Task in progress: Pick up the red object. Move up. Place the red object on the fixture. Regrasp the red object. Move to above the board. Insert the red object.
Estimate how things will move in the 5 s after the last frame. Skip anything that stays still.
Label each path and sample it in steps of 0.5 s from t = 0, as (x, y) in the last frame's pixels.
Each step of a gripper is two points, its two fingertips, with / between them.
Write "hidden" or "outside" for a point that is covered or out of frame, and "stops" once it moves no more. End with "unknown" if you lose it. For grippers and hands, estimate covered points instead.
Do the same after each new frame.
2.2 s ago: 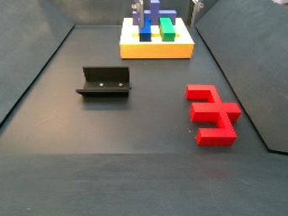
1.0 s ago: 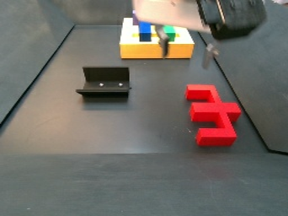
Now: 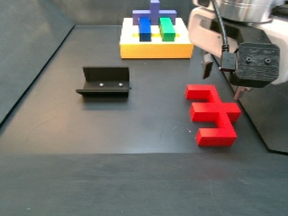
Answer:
red three-pronged block: (213, 114) (213, 114) (213, 114) (213, 114) (213, 114) (213, 114) (213, 113) (214, 111) (214, 110) (213, 106) (211, 100)
gripper: (206, 77)/(235, 96) (221, 81)/(249, 104) (224, 90)/(248, 115) (226, 90)/(241, 116) (225, 94)/(240, 119) (224, 99)/(237, 123) (224, 101)/(236, 125) (226, 106)/(232, 117) (228, 104)/(233, 114) (229, 104)/(235, 114) (232, 91)/(238, 102)

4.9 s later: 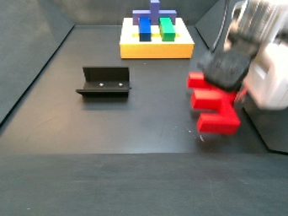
red three-pronged block: (214, 101) (200, 94) (186, 87) (170, 80) (152, 72) (138, 63) (124, 52) (110, 40) (101, 37) (97, 41) (93, 45)
gripper: (230, 96)/(236, 107) (226, 86)/(232, 96) (206, 80)/(212, 90) (184, 74)/(190, 83) (165, 66)/(170, 74) (150, 57)/(157, 64) (137, 46)/(145, 54) (122, 29)/(132, 37) (107, 18)/(119, 27) (95, 18)/(108, 26) (90, 25)/(105, 30)

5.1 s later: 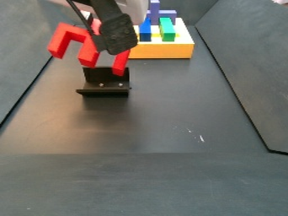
red three-pronged block: (92, 46) (102, 54) (107, 63) (103, 63) (100, 67) (101, 71) stops
gripper: (90, 26)/(106, 31) (95, 37)/(111, 38) (98, 46)/(113, 45) (93, 44)/(109, 43) (90, 49)/(105, 49) (93, 54)/(108, 53) (84, 51)/(117, 51) (82, 45)/(115, 43) (80, 42)/(114, 40) (75, 40)/(111, 40) (77, 42)/(113, 43)

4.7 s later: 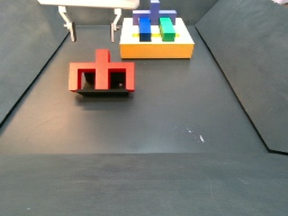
red three-pronged block: (102, 73) (102, 73) (102, 73) (102, 73) (102, 73) (102, 73) (102, 73) (112, 72) (113, 72) (114, 72) (116, 70)
gripper: (74, 40)/(111, 41) (81, 48)/(117, 49) (86, 56)/(120, 57) (89, 61)/(122, 60) (93, 61)/(125, 60) (95, 59)/(127, 58) (95, 61)/(127, 60) (102, 61)/(122, 61) (105, 61)/(120, 60) (106, 60)/(120, 59) (109, 60)/(123, 59)

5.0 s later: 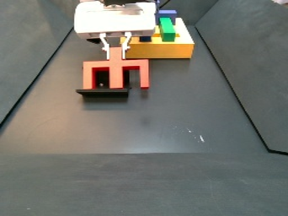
red three-pronged block: (116, 70) (110, 26) (107, 0) hidden hidden hidden (156, 0) (156, 5) (157, 10) (158, 15) (159, 19)
gripper: (109, 60)/(123, 59) (102, 10)/(119, 10) outside outside outside outside outside outside outside (153, 3)/(165, 3) (153, 8)/(165, 9)

